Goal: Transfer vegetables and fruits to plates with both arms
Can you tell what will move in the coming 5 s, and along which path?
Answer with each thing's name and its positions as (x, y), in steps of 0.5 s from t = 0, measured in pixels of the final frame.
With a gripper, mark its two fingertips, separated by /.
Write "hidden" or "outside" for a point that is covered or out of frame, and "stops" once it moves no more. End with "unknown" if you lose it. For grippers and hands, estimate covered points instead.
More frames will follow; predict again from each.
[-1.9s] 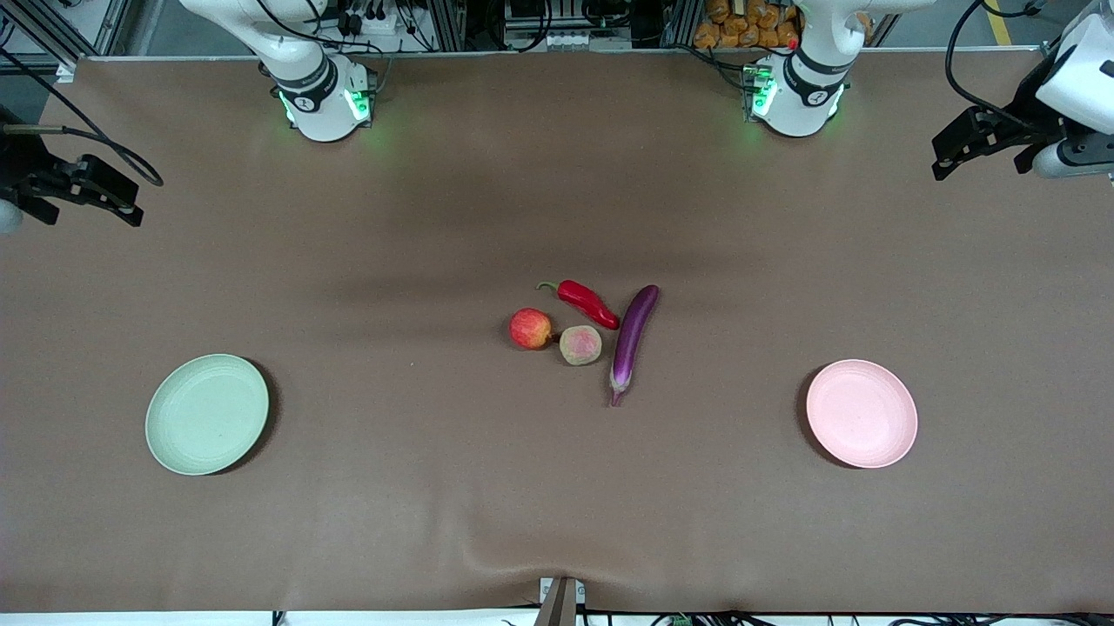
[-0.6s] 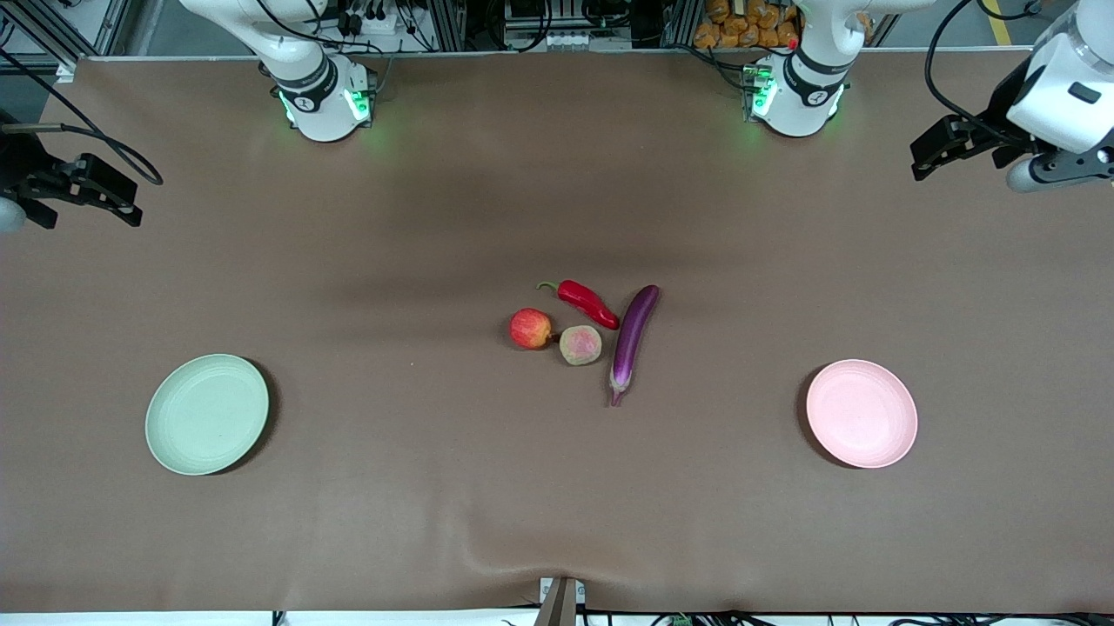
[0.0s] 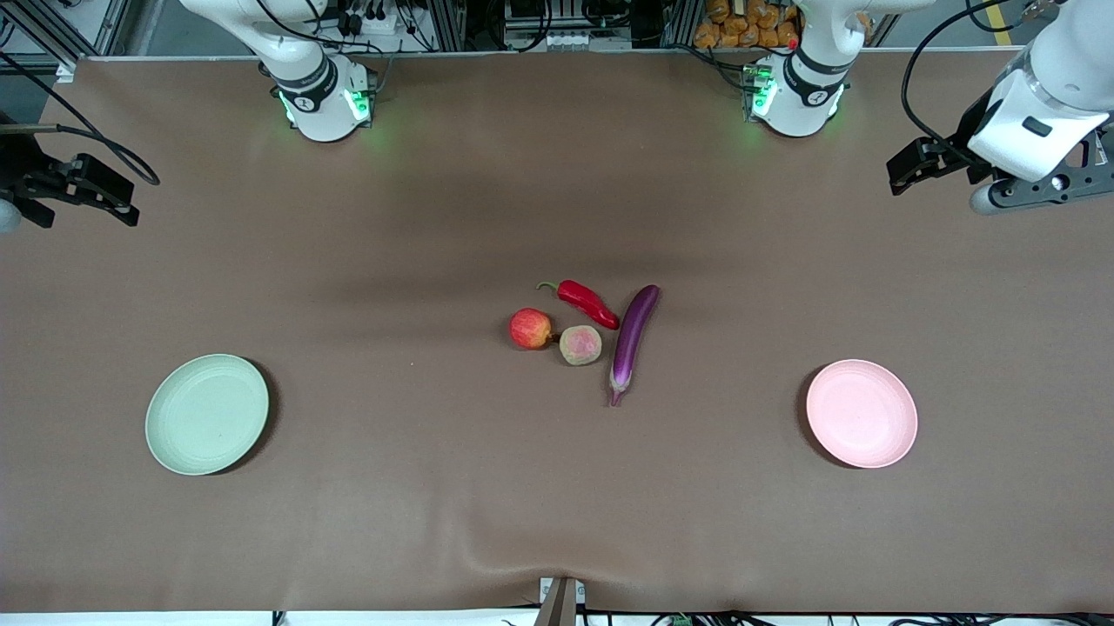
purple eggplant: (632, 341) (632, 341) (632, 341) (632, 341) (632, 341) (632, 341) (632, 341) (632, 341) (635, 342) (657, 360) (755, 380)
robot's left gripper: (895, 190)/(965, 179) (848, 230)/(915, 217) (806, 244)/(871, 231) (765, 254)/(826, 239) (702, 288)/(756, 280) (658, 293)/(707, 290) (629, 304)/(675, 303) (621, 301)/(663, 302) (622, 308)/(651, 310) (635, 321)/(655, 322) (713, 342)/(733, 341)

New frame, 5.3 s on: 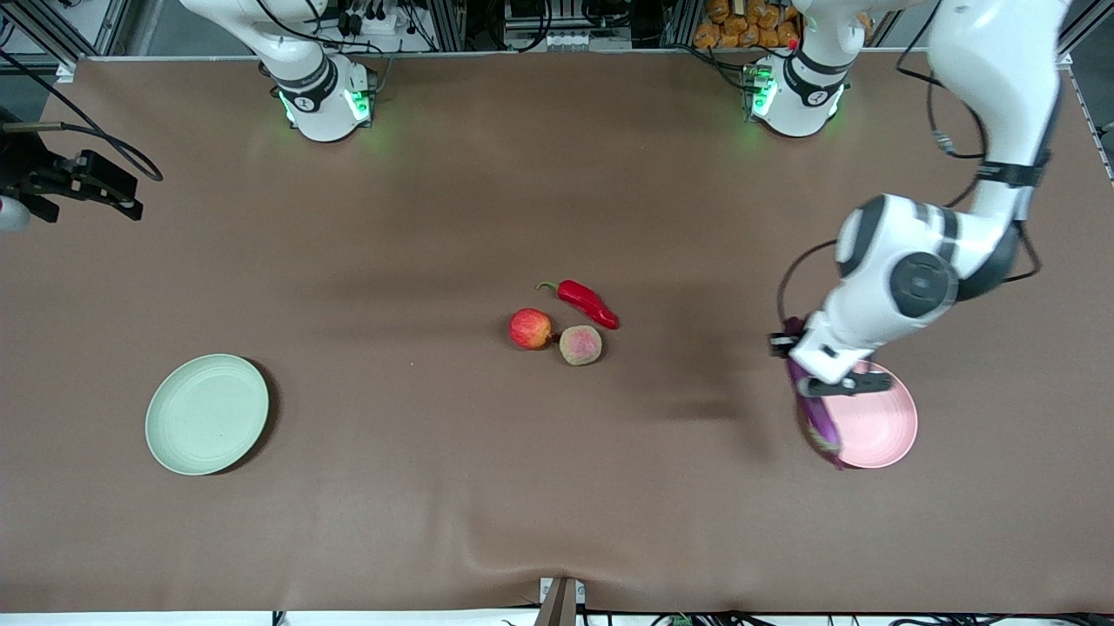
purple eggplant: (813, 391) (867, 389) (890, 386) (882, 387) (874, 388) stops
red pomegranate: (531, 329) (531, 329) (531, 329) (531, 329) (531, 329) (531, 329) (531, 329) (531, 329) (531, 329) (519, 332) (446, 344)
robot's left gripper: (783, 353)/(803, 351) (836, 351)/(856, 350) (871, 345)/(889, 346) (861, 350)/(879, 351) (857, 355)/(900, 358) (822, 339)/(868, 335) (773, 334)/(819, 324) (721, 338)/(765, 323) (664, 336)/(703, 313) (635, 331)/(668, 302) (621, 332)/(649, 301)
robot's right gripper: (60, 215)/(138, 213) (90, 234)/(164, 230) (139, 255)/(209, 247) (292, 306)/(351, 311) (377, 307)/(425, 328) (434, 331)/(465, 367) (489, 335)/(514, 372) (507, 316)/(532, 353) (511, 307)/(537, 343) (512, 313)/(534, 340) (454, 330)/(479, 359)

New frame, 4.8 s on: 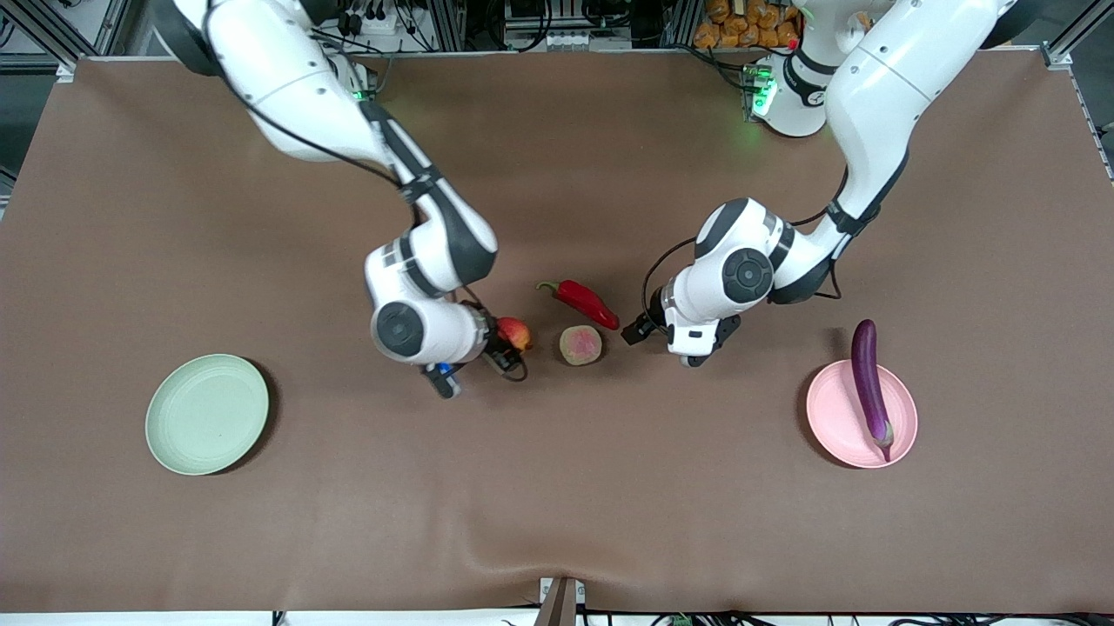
red chili pepper: (587, 303) (587, 303) (587, 303) (587, 303) (587, 303) (612, 300) (637, 297) (697, 310) (780, 342) (820, 374) (834, 378)
red pomegranate: (508, 336) (373, 353) (252, 372) (201, 384) (216, 388) hidden hidden hidden (212, 388) stops
robot's left gripper: (628, 332)/(659, 302) (614, 334)/(640, 302) (608, 335)/(631, 305) (608, 333)/(628, 306) (596, 326)/(615, 301) (596, 319)/(603, 309) (614, 317)/(622, 307) (698, 330)/(709, 322) (789, 371)/(800, 365) (826, 403)/(837, 398) (836, 403)/(848, 400)
robot's right gripper: (494, 321)/(516, 349) (374, 346)/(404, 370) (205, 363)/(244, 369) (162, 382)/(200, 381) (167, 382)/(213, 381) (174, 376)/(221, 373) (243, 355)/(288, 365) (365, 336)/(409, 360) (487, 334)/(521, 369) (556, 326)/(585, 359) (561, 322)/(590, 354)

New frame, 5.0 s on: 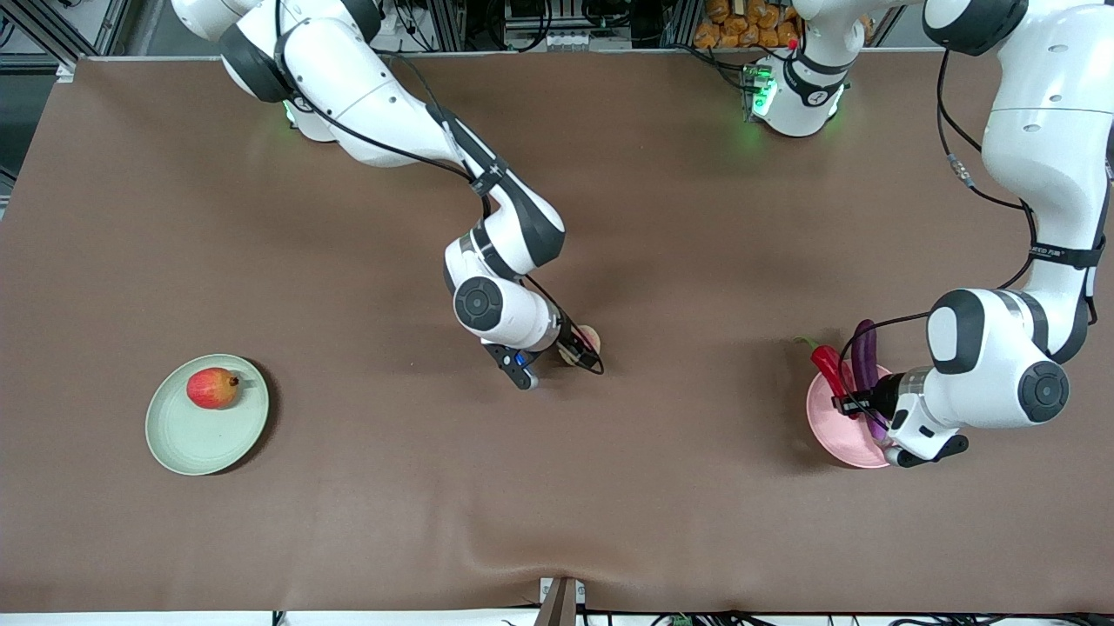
red chili pepper: (834, 377) (849, 388) (836, 406) stops
pale pink peach: (580, 344) (579, 344) (491, 350) (315, 376) (252, 396) (236, 413) (221, 429) stops
robot's left gripper: (836, 403)/(847, 399) (854, 413)/(871, 409) (861, 434)/(905, 425) (949, 413)/(1004, 401) (1013, 305)/(1084, 291) (997, 219)/(1076, 207) (952, 198)/(1026, 188) (946, 180)/(1019, 170) (947, 188)/(1019, 177) stops
robot's right gripper: (561, 322)/(590, 354) (564, 333)/(586, 360) (480, 334)/(508, 361) (287, 371)/(323, 384) (192, 416)/(230, 417) (191, 430)/(231, 431) (183, 417)/(230, 417) (142, 396)/(197, 391) (146, 319)/(211, 317) (125, 242)/(195, 239) (87, 200)/(165, 196)

